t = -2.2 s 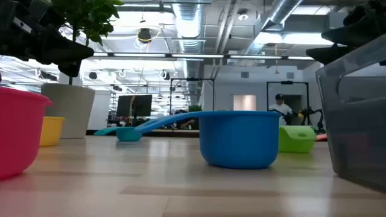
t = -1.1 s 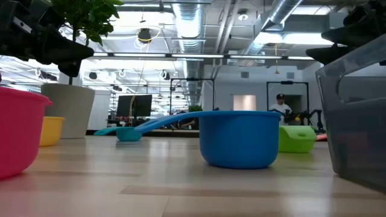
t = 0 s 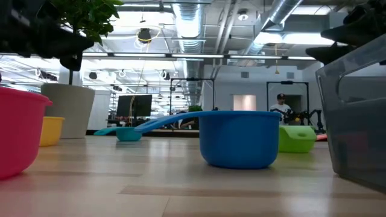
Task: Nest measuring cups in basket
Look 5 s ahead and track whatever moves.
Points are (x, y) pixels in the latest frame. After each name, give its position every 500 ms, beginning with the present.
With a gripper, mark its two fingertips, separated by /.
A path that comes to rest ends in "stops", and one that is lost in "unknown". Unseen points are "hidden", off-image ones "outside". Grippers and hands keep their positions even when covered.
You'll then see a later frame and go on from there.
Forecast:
robot's left gripper: (93, 43)/(93, 43) (103, 38)/(103, 38) (103, 43)/(103, 43) (102, 44)/(102, 44) outside outside outside outside (53, 1)/(53, 1) outside outside
robot's right gripper: (319, 37)/(303, 54) (313, 18)/(302, 44) (305, 29)/(298, 53) (306, 24)/(299, 49) outside outside outside outside outside outside outside

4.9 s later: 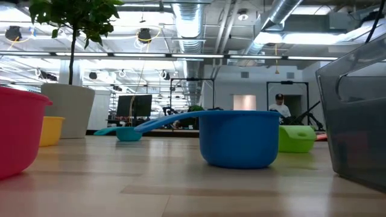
pink measuring cup: (18, 130) (18, 130) (35, 130) (90, 131) (91, 131) (91, 131) (91, 131) (91, 131) (91, 131) (91, 131) (87, 128)
robot's left gripper: outside outside outside (77, 129)/(77, 129) outside outside outside outside outside outside outside
robot's right gripper: outside outside outside outside outside outside/(139, 1) (119, 74)/(133, 86) (114, 92)/(130, 100) (111, 115)/(129, 120) (113, 118)/(128, 122) (119, 120)/(123, 121)

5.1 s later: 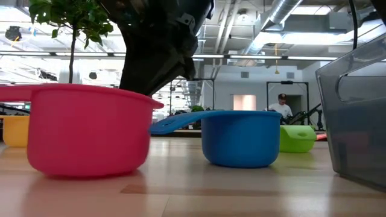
pink measuring cup: (86, 128) (96, 105) (107, 105) (101, 127) (109, 131) (110, 131) (110, 131) (99, 122) hidden hidden hidden
robot's right gripper: (121, 120)/(122, 120) (114, 68)/(115, 68) (122, 70)/(122, 70) (117, 91)/(121, 93) (108, 87)/(121, 94) (107, 97)/(128, 105) (117, 133)/(136, 135) (127, 138)/(131, 139) (160, 41)/(161, 43) outside outside

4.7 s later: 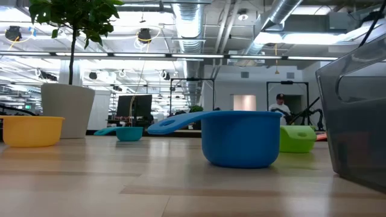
pink measuring cup: hidden hidden (362, 96) (361, 104) stops
robot's right gripper: outside outside outside outside (234, 16)/(237, 21) (208, 74)/(214, 82) (234, 134)/(234, 128) (237, 158)/(238, 151) (229, 10)/(229, 11) outside outside

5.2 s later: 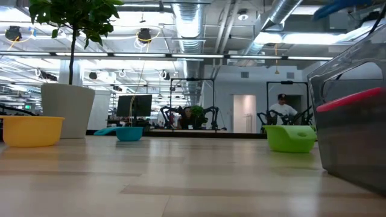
pink measuring cup: (361, 105) (359, 106) (357, 107) (356, 107) (355, 107) (355, 107) (358, 105) (368, 98) hidden hidden hidden
blue measuring cup: (344, 5) (359, 20) (356, 43) (354, 45) (353, 47) (353, 48) (353, 48) hidden hidden hidden hidden
robot's left gripper: outside outside outside outside outside outside outside outside outside outside (40, 37)/(40, 37)

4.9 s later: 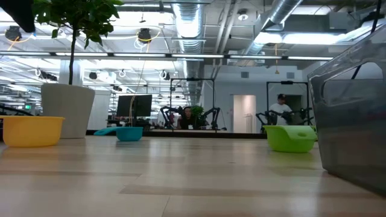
yellow measuring cup: (32, 131) (32, 131) (32, 131) (37, 128) (153, 131) (176, 133) (176, 133) (206, 133) (212, 134) stops
robot's left gripper: (32, 32)/(32, 32) (43, 76)/(42, 77) (37, 106)/(37, 106) (42, 137)/(42, 137) (169, 112)/(169, 112) (152, 50)/(152, 50) (148, 137)/(148, 137) (174, 125)/(174, 125) (183, 111)/(183, 111) (234, 82)/(234, 82) (242, 113)/(242, 113)

